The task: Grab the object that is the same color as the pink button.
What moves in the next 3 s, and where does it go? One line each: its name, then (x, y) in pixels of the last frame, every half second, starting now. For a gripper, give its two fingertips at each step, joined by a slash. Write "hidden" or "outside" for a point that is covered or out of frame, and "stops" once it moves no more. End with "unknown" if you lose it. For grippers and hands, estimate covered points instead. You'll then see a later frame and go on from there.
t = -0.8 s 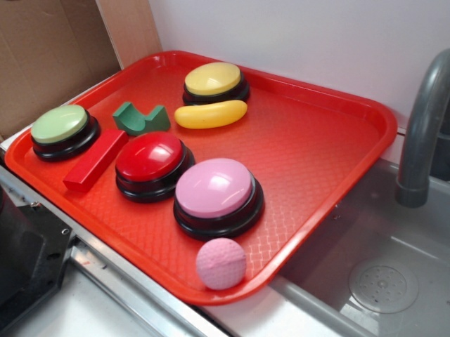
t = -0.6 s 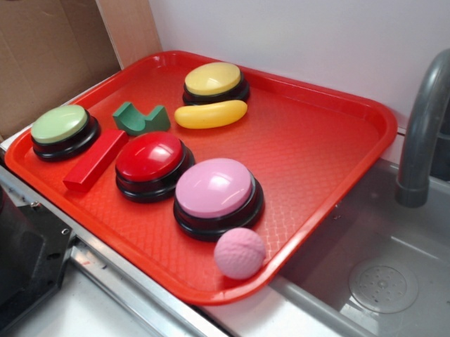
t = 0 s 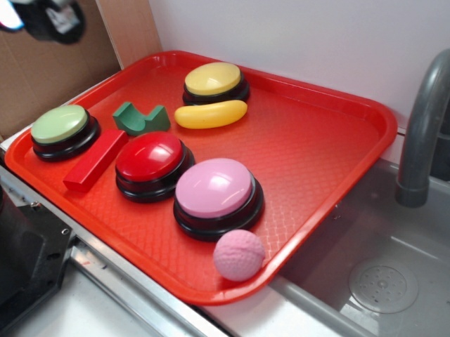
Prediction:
pink dimpled ball: (239, 256) (241, 254) (240, 254) (240, 254) (240, 256) (227, 231) (189, 131)
robot's right gripper: (30, 36)/(73, 45) (144, 152)/(206, 159) (209, 243)/(277, 251) (223, 263)/(279, 260) (232, 264)/(271, 263) (230, 247)/(266, 254) (191, 125)/(223, 135)

